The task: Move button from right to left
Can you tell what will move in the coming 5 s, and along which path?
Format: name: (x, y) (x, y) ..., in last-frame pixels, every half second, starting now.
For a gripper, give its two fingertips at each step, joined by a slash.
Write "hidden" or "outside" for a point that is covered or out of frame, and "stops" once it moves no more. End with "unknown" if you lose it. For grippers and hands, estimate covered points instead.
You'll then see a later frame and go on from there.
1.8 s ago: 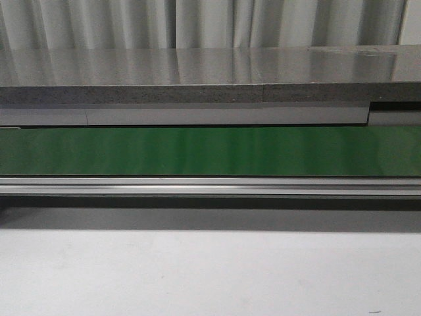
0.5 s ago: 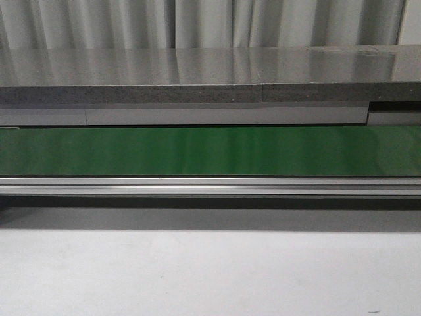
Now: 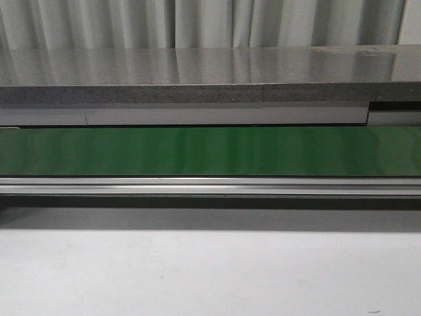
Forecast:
black push button with orange cap: hidden hidden hidden hidden (396, 140) (366, 141) (335, 141) (303, 141) (271, 141) (240, 141) (210, 141)

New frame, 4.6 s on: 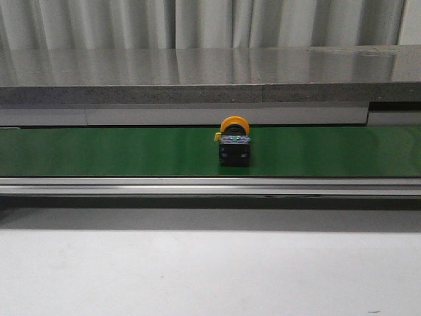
black push button with orange cap: (234, 141) (204, 141) (173, 141) (143, 141) (113, 142) (82, 142) (51, 123) (32, 109) hidden hidden hidden
black gripper: outside outside outside (0, 76)/(30, 70) (32, 101)/(93, 95) (46, 142)/(110, 144) (27, 135)/(74, 138) (11, 124)/(47, 126) outside outside outside

